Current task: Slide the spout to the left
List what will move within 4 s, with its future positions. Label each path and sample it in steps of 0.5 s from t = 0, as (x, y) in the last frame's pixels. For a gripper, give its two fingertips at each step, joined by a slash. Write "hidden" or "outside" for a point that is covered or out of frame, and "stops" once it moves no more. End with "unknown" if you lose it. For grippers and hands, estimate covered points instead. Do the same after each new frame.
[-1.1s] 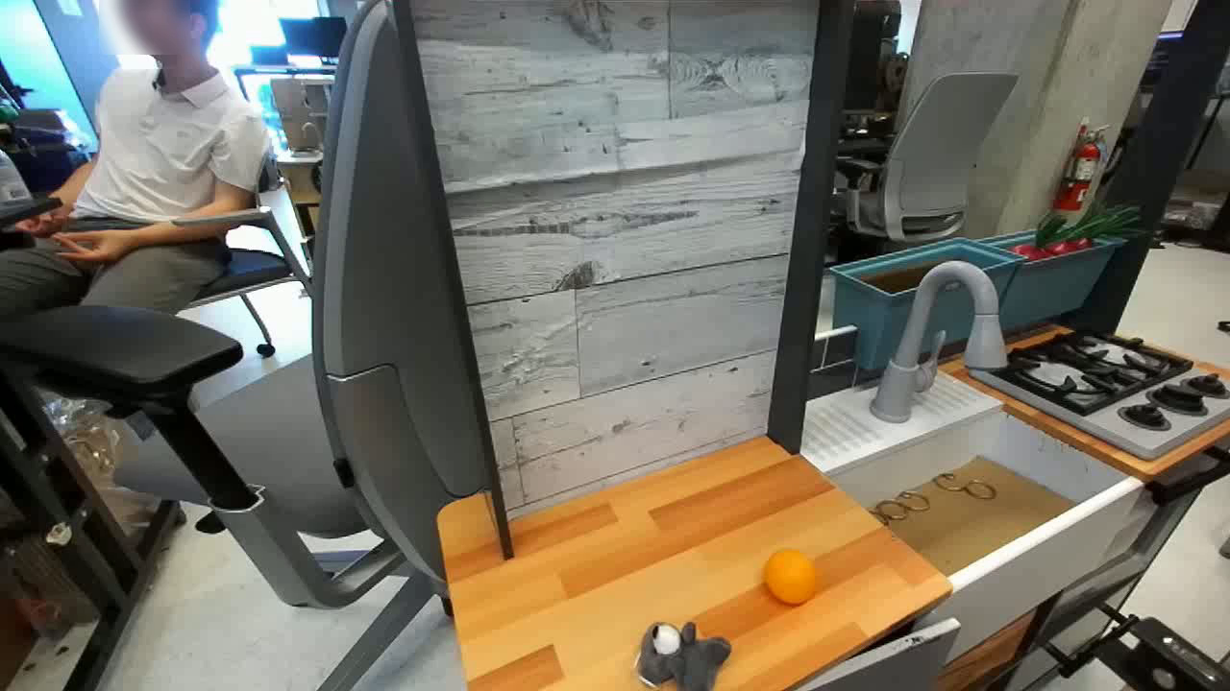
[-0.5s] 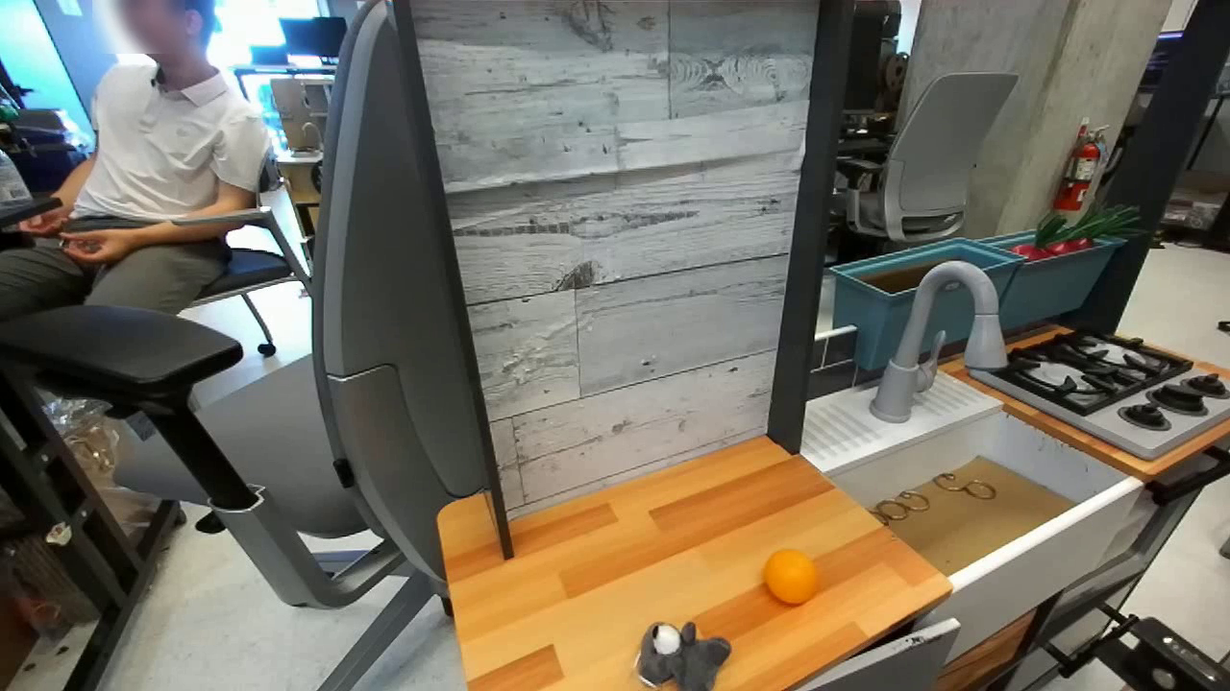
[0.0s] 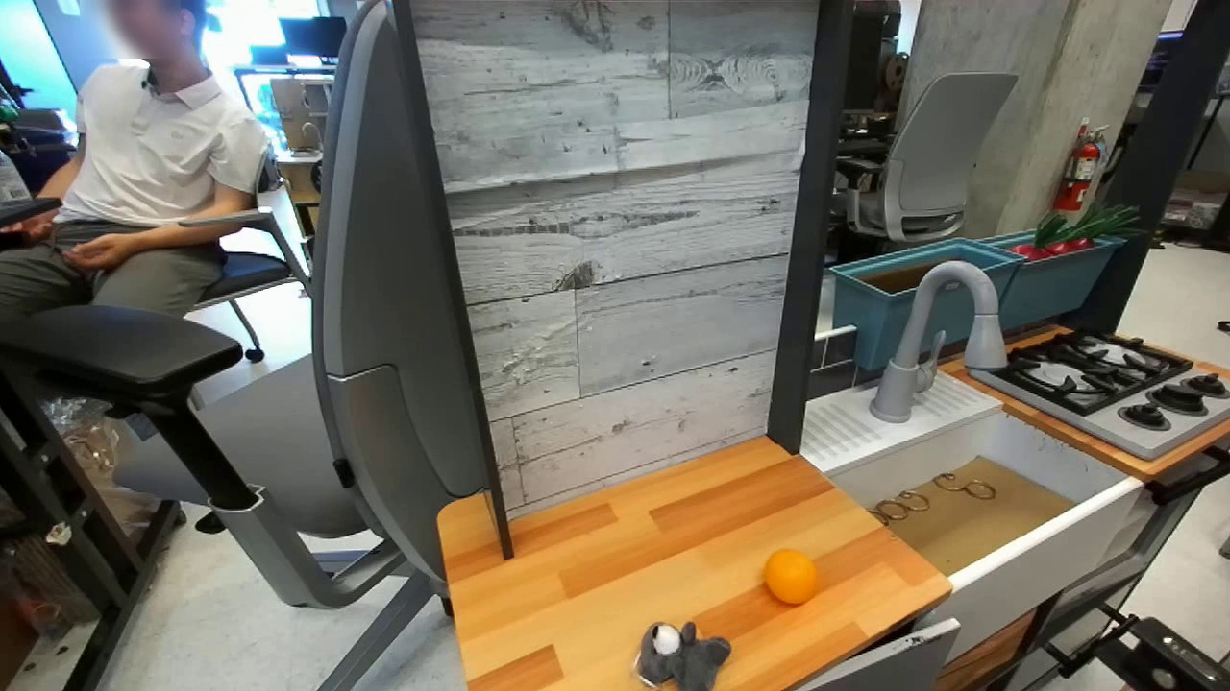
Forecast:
gray toy faucet spout: (947, 326) (947, 326) (947, 326) (947, 326) (947, 326) (945, 327) (940, 329) (924, 334) (909, 338)
black robot gripper: outside outside (1078, 240)/(1142, 228) (1022, 319)/(1091, 299) (983, 363)/(1049, 335) (958, 387)/(1023, 353) (937, 405)/(1001, 366) (905, 421)/(966, 379) (873, 437)/(932, 392)

